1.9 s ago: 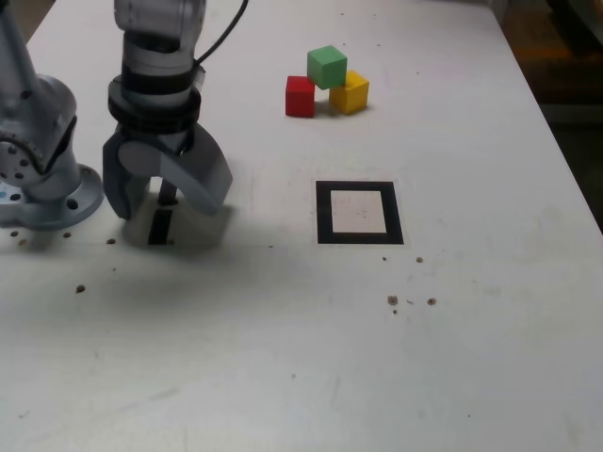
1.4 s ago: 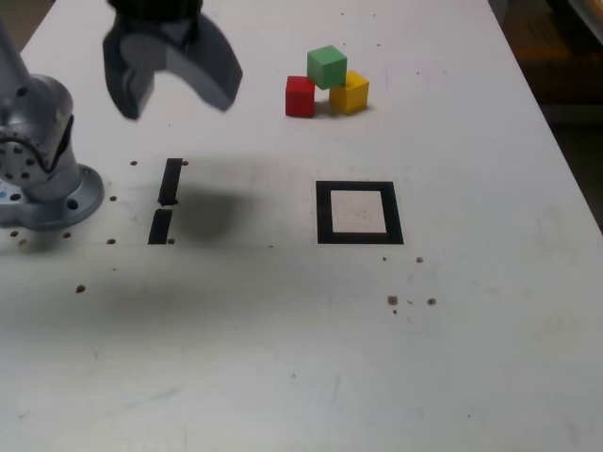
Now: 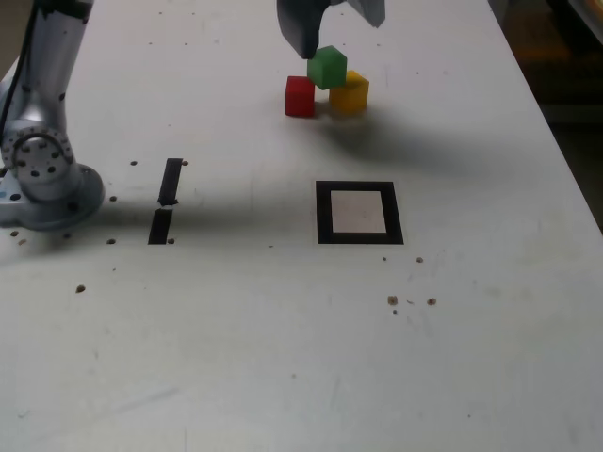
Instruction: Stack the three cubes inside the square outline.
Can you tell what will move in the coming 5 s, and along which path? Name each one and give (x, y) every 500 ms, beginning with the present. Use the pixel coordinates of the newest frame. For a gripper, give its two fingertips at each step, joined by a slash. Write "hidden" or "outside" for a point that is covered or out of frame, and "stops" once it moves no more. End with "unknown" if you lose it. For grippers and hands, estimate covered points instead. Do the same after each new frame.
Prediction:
green cube: (327, 67) (327, 67) (332, 64) (337, 61) (343, 58) (363, 82) (384, 108) (402, 131) (403, 136) (403, 140) (403, 142)
gripper: (359, 46)/(303, 49) (349, 72)/(301, 73) (330, 78)/(303, 79) (321, 83)/(307, 84) (331, 75)/(320, 76) (386, 104)/(373, 104) (389, 125)/(378, 124) (429, 145)/(381, 139) (431, 94)/(357, 83) (327, 74)/(256, 46) (314, 99)/(249, 71)

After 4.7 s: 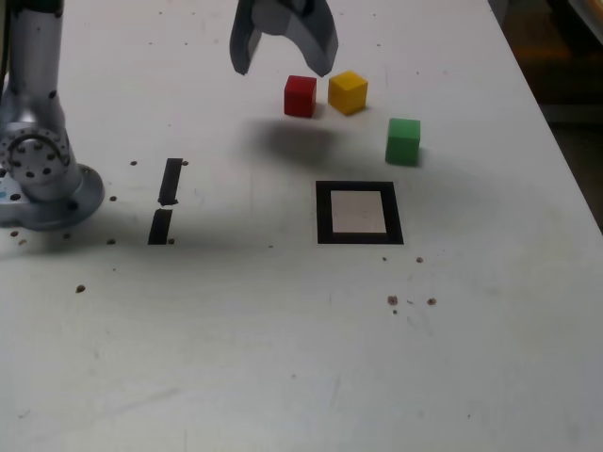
red cube: (301, 96) (301, 96) (300, 96) (299, 96) (287, 95) (271, 43) (331, 114) (347, 170) (357, 189) (359, 195) (361, 201)
gripper: (320, 93)/(250, 64) (313, 105)/(251, 79) (314, 125)/(259, 102) (294, 114)/(263, 101) (281, 107)/(269, 103) (267, 50)/(255, 47) (334, 139)/(321, 136) (339, 191)/(327, 187) (348, 202)/(335, 198) (398, 227)/(335, 208) (400, 178)/(318, 158)

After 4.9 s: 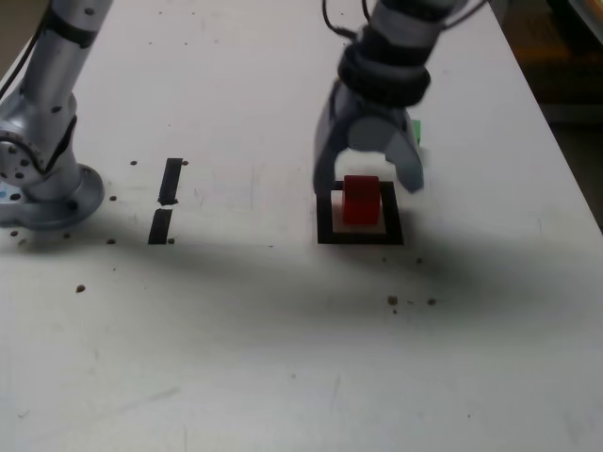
yellow cube: hidden hidden hidden (351, 90) (348, 90) (343, 56) (359, 124) (361, 159) (363, 166) (367, 169) (364, 174)
gripper: (406, 207)/(327, 185) (390, 79)/(312, 67) (376, 93)/(315, 79) (361, 104)/(327, 95) (349, 104)/(336, 101) (330, 53)/(318, 51) (355, 144)/(342, 141) (348, 165)/(335, 161) (350, 176)/(337, 173) (359, 181)/(345, 178) (371, 191)/(342, 185)

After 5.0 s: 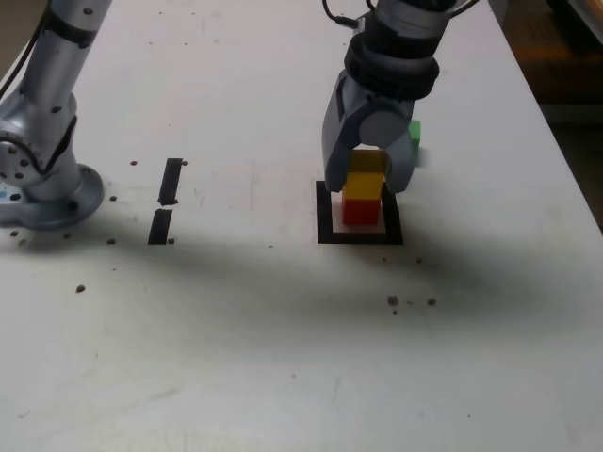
green cube: (403, 142) (403, 142) (403, 142) (403, 142) (403, 142) (395, 131) (366, 79) (352, 71) (355, 110) (357, 134) (361, 138)
gripper: (371, 191)/(342, 185) (418, 193)/(337, 177) (421, 115)/(337, 103) (440, 127)/(370, 116) (429, 154)/(384, 147) (398, 151)/(377, 148) (377, 68)/(358, 66) (363, 96)/(343, 94) (365, 130)/(346, 127) (353, 140)/(335, 136) (359, 146)/(337, 141)

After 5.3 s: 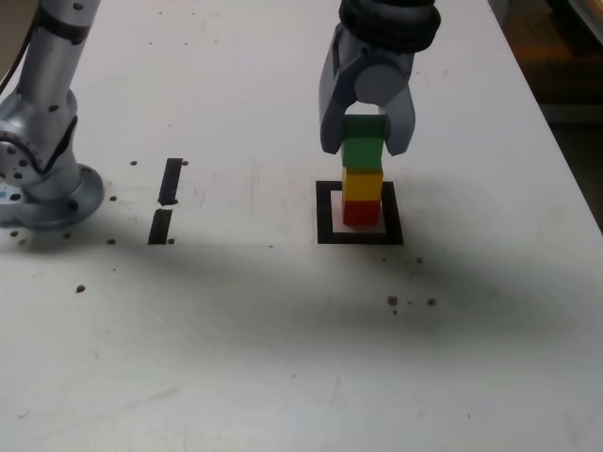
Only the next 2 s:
gripper: (365, 150)/(340, 145) (393, 162)/(339, 151) (415, 161)/(330, 144) (322, 98)/(226, 80) (252, 152)/(165, 134)

